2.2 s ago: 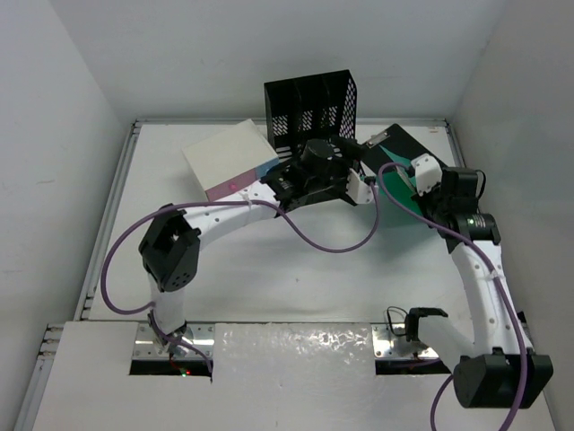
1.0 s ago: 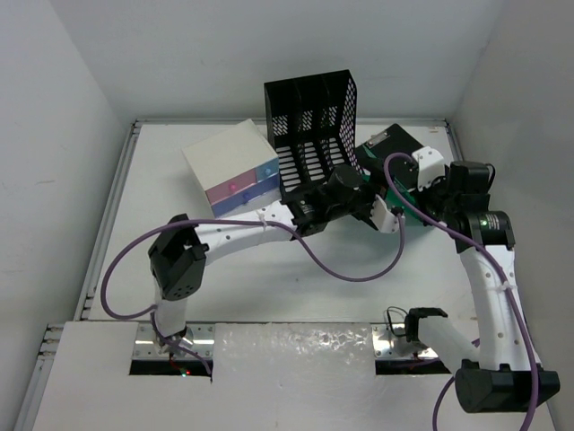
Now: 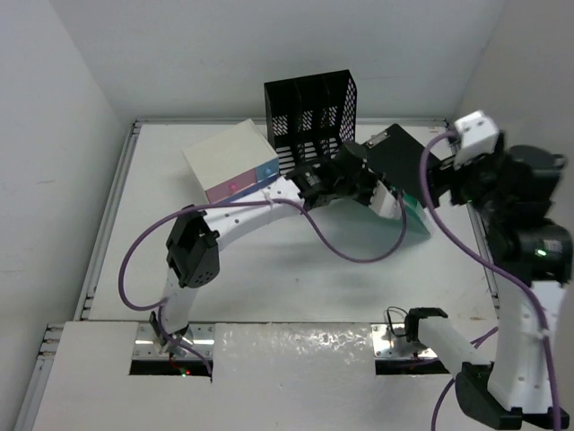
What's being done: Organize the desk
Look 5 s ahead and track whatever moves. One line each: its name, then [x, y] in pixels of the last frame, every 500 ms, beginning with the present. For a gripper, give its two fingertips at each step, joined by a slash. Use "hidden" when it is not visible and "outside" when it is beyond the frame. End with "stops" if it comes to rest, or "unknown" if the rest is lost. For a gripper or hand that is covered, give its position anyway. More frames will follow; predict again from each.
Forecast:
green folder: [384, 197] [378, 153] [360, 157] [369, 135] [393, 83] [369, 76] [345, 90] [342, 109] [342, 118] [350, 120] [360, 118]
robot's left gripper: [380, 180]/[378, 184] [346, 126]/[346, 131] [326, 148]/[326, 153] [311, 84]/[332, 126] [240, 66]/[275, 95] [210, 78]/[245, 100] [203, 83]/[238, 104] [204, 89]/[237, 110] [206, 91]/[238, 113] [212, 96]/[242, 119] [212, 107]/[240, 131]
robot's right gripper: [424, 177]/[467, 158] [403, 176]/[439, 139] [389, 169]/[397, 157] [388, 143]/[392, 140] [406, 100]/[410, 100] [372, 102]/[375, 101] [351, 114]/[354, 113] [347, 127]/[350, 127] [340, 142]/[350, 140] [413, 114]/[428, 115] [387, 128]/[405, 136]

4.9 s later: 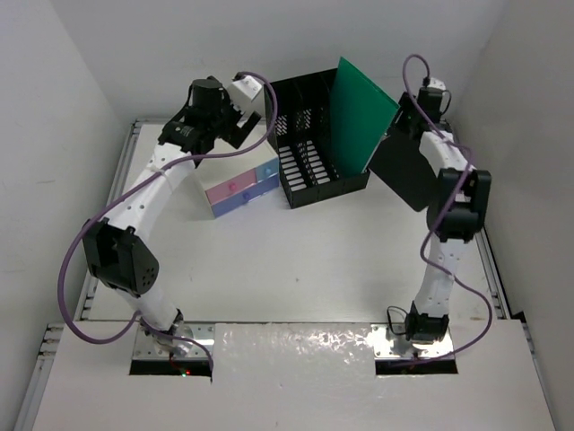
green folder: [360, 118] [352, 119] [346, 120] [349, 119] [343, 120] stops
black clipboard: [408, 167] [408, 167] [414, 172] [425, 187] [429, 209] [427, 211] [420, 219] [410, 218] [404, 217] [395, 218] [390, 217]
robot's left gripper: [212, 105]/[241, 129] [210, 107]/[238, 130] [209, 107]/[237, 131] [201, 95]/[232, 120] [204, 107]/[235, 134] [210, 116]/[238, 144] [264, 161]/[277, 197] [312, 181]/[305, 216] [329, 168]/[309, 192] [362, 174]/[337, 193] [363, 201]/[361, 202]
robot's right gripper: [393, 118]/[409, 125] [365, 133]/[386, 139] [372, 139]/[384, 141] [383, 167]/[391, 167] [385, 200]/[400, 198] [382, 205]/[391, 204] [381, 219]/[387, 218] [372, 221]/[377, 219] [364, 224]/[368, 222] [361, 228]/[365, 224] [359, 228]/[362, 224]

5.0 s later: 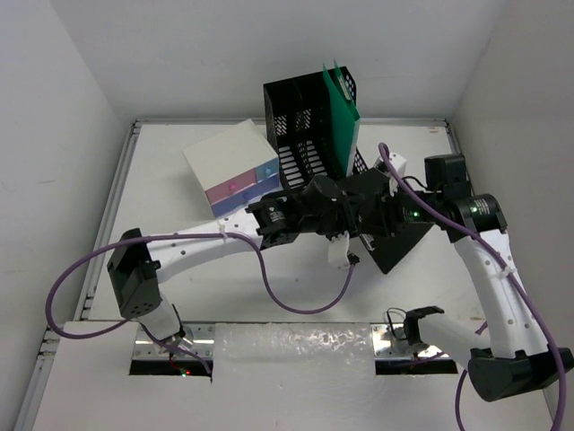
green folder: [343, 120] [343, 120] [343, 120] [343, 120] [343, 120] [343, 120] [343, 120] hidden hidden [345, 120] [355, 117]
black clipboard: [390, 217] [384, 205] [332, 229] [326, 225] [316, 208] [324, 202] [328, 190] [342, 137] [339, 104] [329, 108] [330, 128]
robot's left gripper: [363, 200]/[360, 202] [359, 192]/[357, 195] [288, 215]/[287, 219] [287, 226]/[286, 230] [277, 201]/[277, 205] [281, 203]/[281, 207] [278, 156]/[290, 195] [210, 111]/[251, 138] [204, 144]/[241, 167] [196, 146]/[233, 167] [193, 137]/[231, 157]
robot's right gripper: [358, 227]/[362, 223] [387, 207]/[418, 179] [375, 226]/[394, 185] [357, 241]/[363, 203] [360, 252]/[365, 213] [345, 209]/[356, 178] [330, 195]/[330, 194] [350, 147]/[350, 147] [340, 104]/[340, 104] [326, 111]/[327, 110] [310, 138]/[340, 127]

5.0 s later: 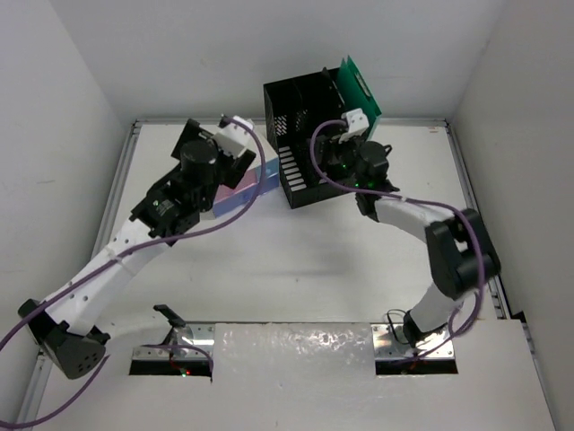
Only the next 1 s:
robot's left gripper: [193, 137]/[231, 156] [106, 121]/[150, 124] [124, 183]/[160, 182]
robot's right gripper: [310, 138]/[340, 127] [401, 151]/[435, 152] [408, 214]/[435, 229]

